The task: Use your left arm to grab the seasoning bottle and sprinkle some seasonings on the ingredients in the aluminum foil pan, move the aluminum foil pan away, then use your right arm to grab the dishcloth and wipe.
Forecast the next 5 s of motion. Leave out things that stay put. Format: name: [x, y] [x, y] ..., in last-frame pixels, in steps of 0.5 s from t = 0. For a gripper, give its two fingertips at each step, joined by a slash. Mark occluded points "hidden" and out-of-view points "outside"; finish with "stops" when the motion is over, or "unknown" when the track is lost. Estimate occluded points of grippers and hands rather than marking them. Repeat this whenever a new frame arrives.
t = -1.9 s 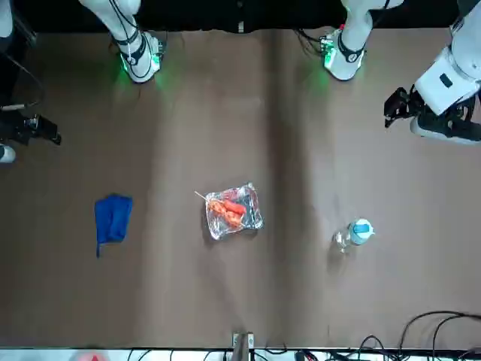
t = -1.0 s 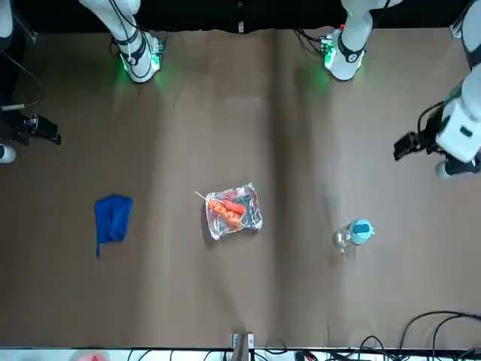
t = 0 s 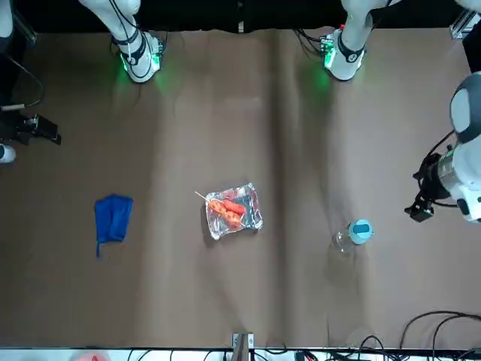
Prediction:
right gripper: [425, 203]/[421, 176] [392, 233]/[389, 199] [378, 247]/[374, 214] [373, 252]/[369, 220] [368, 250]/[365, 219] [368, 249]/[365, 220] [368, 246]/[366, 220] [368, 243]/[366, 221] stops

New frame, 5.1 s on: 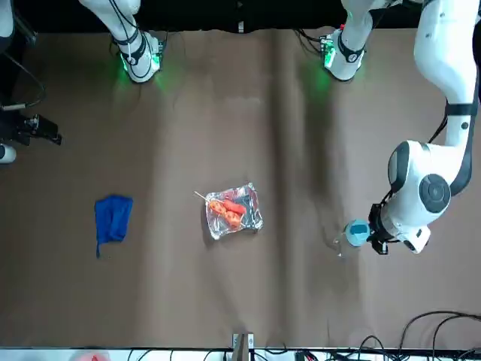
clear seasoning bottle with blue cap: [351, 238] [324, 212] [297, 196] [288, 199] [282, 206] [275, 212] [275, 215] [271, 214] [269, 214] [269, 211] [266, 209]
right gripper: [365, 241]/[364, 223] [336, 214]/[338, 197] [303, 195]/[302, 179] [288, 196]/[290, 182] [276, 200]/[281, 187] [264, 204]/[273, 193] [262, 208]/[271, 197] [257, 206]/[266, 195] [256, 205]/[265, 194] [255, 204]/[264, 193] [253, 201]/[262, 190]

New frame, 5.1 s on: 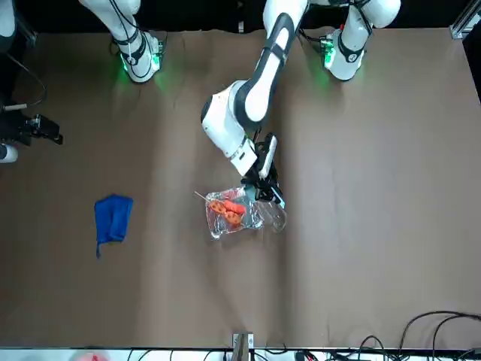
clear seasoning bottle with blue cap: [265, 209] [289, 207] [336, 216] [374, 228] [369, 236] [366, 241] stops
right gripper: [253, 201]/[262, 190] [290, 204]/[293, 188] [347, 218]/[348, 199] [391, 233]/[390, 213] [387, 243]/[387, 224] [383, 247]/[383, 229] [381, 254]/[383, 224] [393, 243]/[397, 209] [385, 226]/[389, 197] [312, 224]/[335, 209] [267, 224]/[287, 217]

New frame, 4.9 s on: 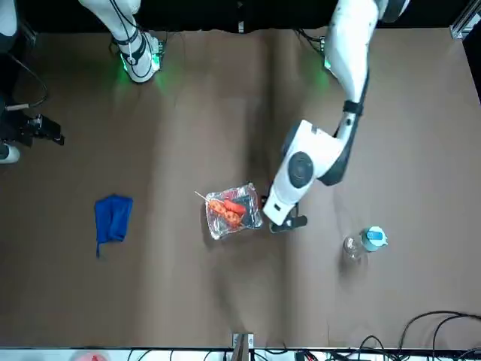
aluminum foil pan with food: [234, 211] [234, 211] [234, 211] [233, 210] [228, 190] [221, 150] [232, 131] stops
left gripper: outside outside outside outside outside outside outside [16, 173]/[49, 169] [51, 218]/[76, 214] [71, 240]/[92, 237] [80, 246]/[99, 243]
right gripper: [270, 224]/[290, 217] [249, 221]/[267, 213] [248, 217]/[262, 211] [252, 213]/[256, 211] [247, 198]/[250, 196] [237, 160]/[240, 159] [246, 146]/[250, 145] [242, 148]/[261, 145] [252, 164]/[273, 162] [272, 192]/[297, 189] [300, 209]/[328, 209]

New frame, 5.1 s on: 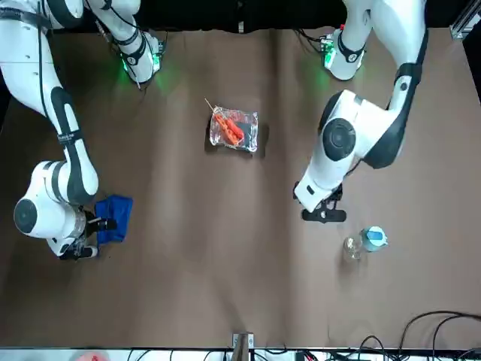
blue dishcloth: [113, 220] [113, 218] [113, 217] [153, 214] [193, 212] [226, 211] [234, 212] [208, 211] [221, 211] [223, 212] [199, 213]
left gripper: [81, 247]/[100, 244] [89, 243]/[100, 241] [96, 239]/[100, 238] [136, 232]/[139, 232] [176, 225]/[179, 226] [209, 219]/[212, 221] [216, 218]/[219, 220] [195, 224]/[198, 226] [205, 222]/[208, 224] [205, 224]/[208, 227] [185, 230]/[188, 232]
right gripper: [304, 211]/[332, 212] [338, 200]/[371, 198] [373, 189]/[409, 184] [382, 177]/[419, 174] [391, 166]/[428, 164] [397, 158]/[434, 156] [390, 160]/[427, 159] [392, 162]/[429, 161] stops

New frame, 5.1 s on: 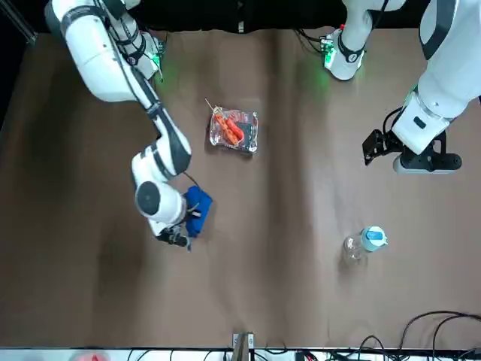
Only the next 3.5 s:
blue dishcloth: [195, 213] [147, 218] [112, 221] [115, 223] stops
left gripper: [182, 231]/[185, 232] [130, 242]/[134, 242] [95, 246]/[99, 247] [99, 248]/[103, 248] [97, 250]/[105, 251] [72, 245]/[94, 245] [41, 223]/[68, 223] [41, 215]/[68, 215]

